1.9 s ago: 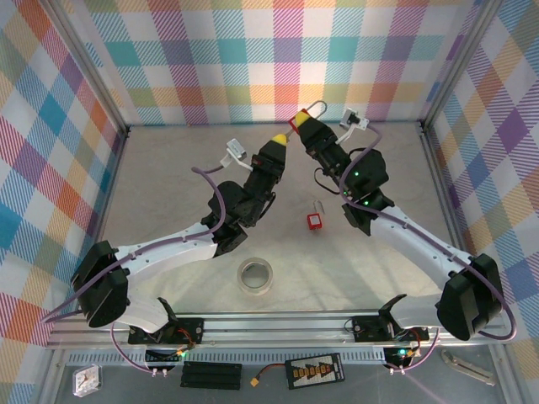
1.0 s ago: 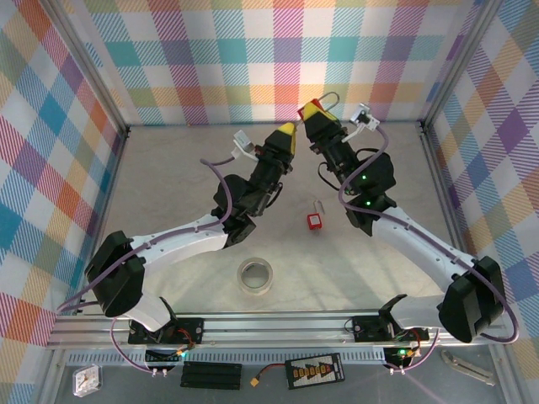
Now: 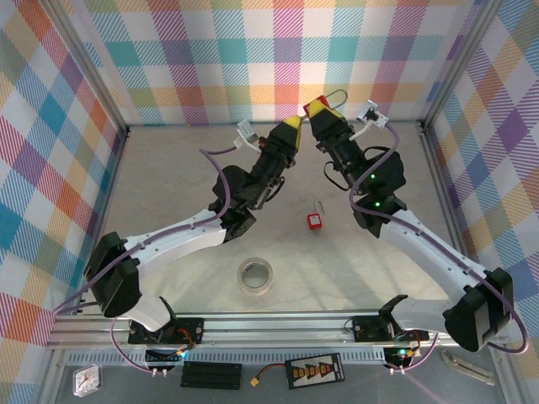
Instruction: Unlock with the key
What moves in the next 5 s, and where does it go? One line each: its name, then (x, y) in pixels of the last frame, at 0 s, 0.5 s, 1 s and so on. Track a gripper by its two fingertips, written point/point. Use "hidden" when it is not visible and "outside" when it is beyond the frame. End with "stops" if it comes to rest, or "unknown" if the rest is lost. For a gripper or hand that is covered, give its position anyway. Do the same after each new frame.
red padlock: (321, 104) (323, 95) (322, 85) (305, 103) (298, 119) (305, 119) (299, 126) (285, 148) (274, 165) (272, 175) (276, 181)
silver key: (302, 120) (304, 110) (302, 100) (287, 117) (282, 132) (290, 131) (286, 138) (276, 161) (266, 179) (262, 192) (264, 199)
robot's left gripper: (302, 121)/(301, 121) (305, 111)/(305, 111) (303, 100)/(302, 100) (294, 120)/(295, 120) (283, 134)/(284, 133) (297, 128)/(297, 127) (291, 142)/(291, 134) (282, 169)/(284, 159) (274, 183)/(276, 173) (260, 192)/(262, 181) (258, 193)/(258, 183)
robot's right gripper: (306, 107)/(309, 107) (306, 99)/(310, 99) (299, 89)/(303, 90) (296, 107)/(297, 110) (281, 121)/(282, 125) (295, 117)/(295, 120) (286, 129)/(287, 133) (273, 154)/(275, 158) (263, 170)/(265, 173) (260, 182)/(263, 186) (270, 183)/(273, 186)

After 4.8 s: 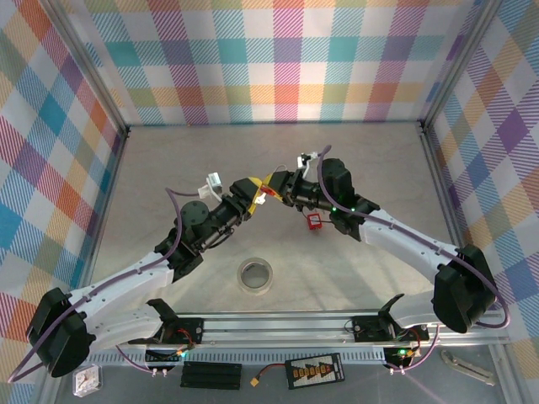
red padlock: (274, 181) (279, 182) (278, 181) (277, 181) (277, 181) (278, 179) (288, 156) (299, 132) (308, 111) (309, 100) (311, 90)
silver key: (261, 199) (268, 199) (268, 198) (267, 197) (267, 197) (268, 194) (276, 171) (283, 148) (290, 127) (290, 117) (290, 108)
robot's left gripper: (258, 191)/(260, 181) (262, 202)/(263, 192) (266, 208)/(267, 199) (266, 206)/(268, 200) (267, 200)/(267, 200) (268, 197)/(268, 196) (280, 181)/(280, 181) (285, 156)/(286, 155) (297, 130)/(297, 130) (303, 122)/(303, 122) (294, 113)/(294, 113)
robot's right gripper: (266, 181)/(268, 185) (271, 182)/(274, 186) (271, 180)/(273, 184) (271, 181)/(273, 185) (269, 182)/(271, 186) (269, 180)/(272, 184) (283, 166)/(284, 169) (288, 140)/(289, 141) (297, 116)/(300, 116) (300, 110)/(303, 108) (291, 98)/(292, 96)

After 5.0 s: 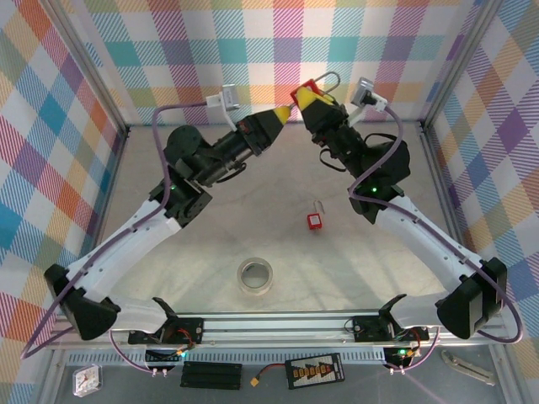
red padlock: (311, 90) (284, 120) (265, 157) (275, 152) (286, 138) (272, 159) (258, 182) (249, 207) (248, 237) (245, 235) (244, 234)
silver key: (290, 108) (270, 139) (255, 173) (264, 168) (275, 155) (264, 178) (255, 203) (252, 227) (253, 251) stops
robot's left gripper: (293, 114)/(294, 114) (275, 146)/(275, 145) (257, 178)/(258, 177) (269, 171)/(269, 170) (281, 149)/(281, 149) (270, 182)/(268, 177) (262, 203)/(259, 194) (226, 199)/(226, 189) (197, 208)/(208, 198) (197, 211)/(213, 200) (223, 226)/(242, 217)
robot's right gripper: (290, 98)/(291, 96) (268, 128)/(270, 129) (254, 161)/(255, 164) (264, 155)/(266, 157) (280, 133)/(281, 135) (260, 168)/(261, 169) (250, 186)/(252, 188) (243, 222)/(245, 223) (244, 244)/(248, 245) (242, 230)/(253, 233) (271, 215)/(290, 215)

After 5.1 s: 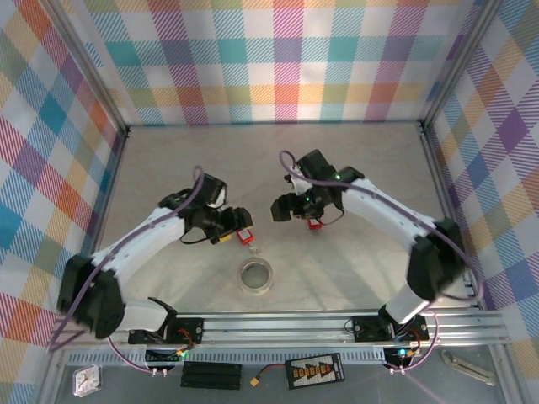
red padlock: (244, 234) (245, 235) (245, 234) (251, 223) (257, 212) (256, 208) (257, 208) (256, 206) (255, 204) (254, 202) (256, 200)
silver key: (252, 248) (253, 248) (253, 247) (261, 234) (269, 221) (269, 218) (269, 217) (269, 216) (267, 214) (265, 213) (268, 210)
robot's left gripper: (230, 235)/(249, 226) (237, 239)/(253, 228) (241, 238)/(252, 230) (243, 236)/(251, 230) (254, 216)/(259, 208) (254, 212)/(258, 203) (255, 211)/(259, 202) (256, 211)/(260, 202) (259, 211)/(263, 203) (253, 206)/(259, 198) (265, 210)/(269, 202)
robot's right gripper: (274, 218)/(294, 217) (281, 243)/(300, 239) (278, 248)/(296, 244) (274, 252)/(291, 250) (269, 228)/(279, 230) (272, 221)/(277, 223) (271, 219)/(273, 219) (271, 219)/(271, 219) (273, 218)/(274, 218) (267, 215)/(267, 215) (275, 218)/(275, 218)

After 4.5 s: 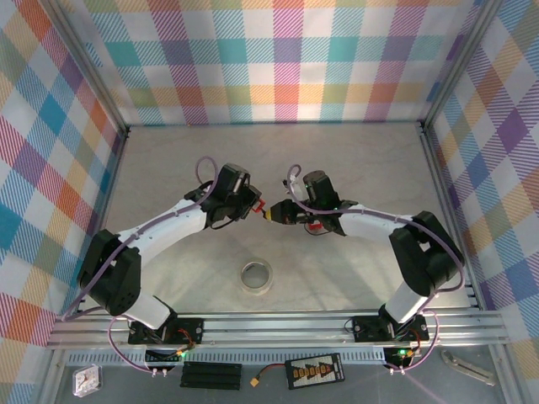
red padlock: (254, 202) (256, 200) (259, 198) (259, 194) (258, 189) (258, 185) (258, 194) (260, 213) (261, 231) stops
silver key: (265, 213) (268, 210) (271, 207) (272, 204) (271, 199) (271, 195) (272, 202) (275, 217) (278, 231) stops
robot's left gripper: (253, 206)/(259, 198) (264, 210)/(269, 202) (258, 200)/(262, 192) (262, 210)/(266, 203) (263, 203)/(268, 196) (257, 188)/(261, 183) (262, 190)/(263, 189) (258, 198)/(260, 196) (248, 225)/(264, 209) (266, 250)/(281, 232) (261, 241)/(275, 224)
robot's right gripper: (267, 215)/(267, 215) (274, 218)/(275, 218) (272, 205)/(272, 205) (271, 213)/(271, 213) (275, 205)/(276, 205) (271, 193)/(271, 193) (275, 188)/(275, 190) (279, 192)/(279, 193) (292, 204)/(304, 209) (305, 226)/(320, 229) (312, 232)/(327, 234)

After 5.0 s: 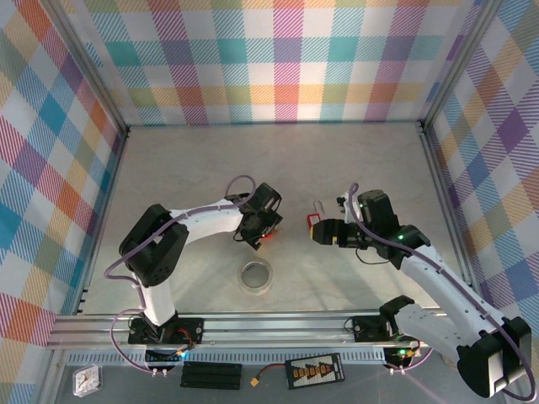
red padlock: (264, 231) (265, 226) (272, 222) (280, 219) (280, 210) (280, 201) (277, 194) (272, 182) (267, 178) (263, 193) (265, 216)
silver key: (279, 231) (280, 230) (285, 228) (290, 226) (290, 217) (291, 208) (288, 201) (283, 191) (276, 192) (266, 209) (262, 231)
robot's left gripper: (261, 240)/(275, 224) (262, 230)/(275, 217) (264, 230)/(272, 225) (279, 221)/(284, 216) (284, 204)/(288, 197) (281, 204)/(285, 197) (279, 199)/(283, 192) (273, 186)/(276, 180) (272, 183)/(275, 179) (256, 201)/(265, 202) (260, 221)/(268, 225)
robot's right gripper: (312, 233)/(327, 234) (312, 235)/(327, 237) (312, 236)/(327, 238) (300, 228)/(312, 233) (293, 213)/(302, 217) (290, 205)/(294, 208) (288, 199)/(288, 200) (284, 187)/(284, 187) (287, 182)/(286, 193) (313, 172)/(321, 181) (278, 204)/(286, 205)

